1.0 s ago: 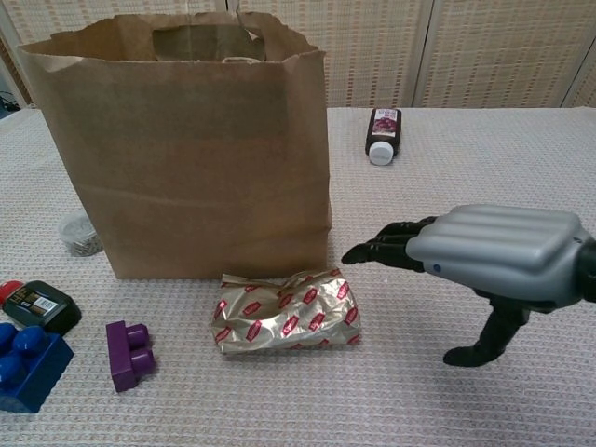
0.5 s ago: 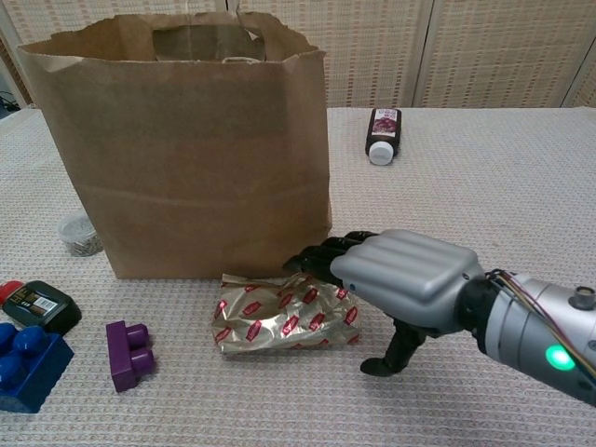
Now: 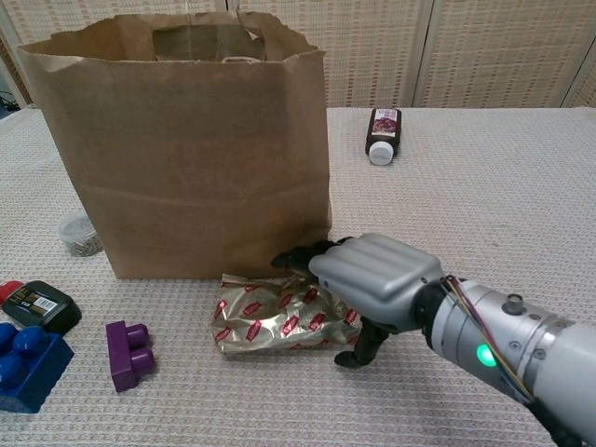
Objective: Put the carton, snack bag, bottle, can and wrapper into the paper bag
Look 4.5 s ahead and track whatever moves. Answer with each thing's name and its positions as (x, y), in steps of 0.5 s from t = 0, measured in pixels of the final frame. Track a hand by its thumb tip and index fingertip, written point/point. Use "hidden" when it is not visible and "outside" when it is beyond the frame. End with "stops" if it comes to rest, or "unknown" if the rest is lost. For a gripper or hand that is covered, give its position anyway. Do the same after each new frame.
gold foil snack packet with red logos: (286, 313) (332, 290) (398, 221) (515, 22) hidden hidden hidden hidden hidden hidden
five-fingered robot hand: (337, 359)/(273, 264) (378, 327)/(327, 253) (441, 255)/(399, 195) (557, 70)/(512, 0) outside outside outside (238, 7)/(219, 0) (521, 5)/(484, 0) outside

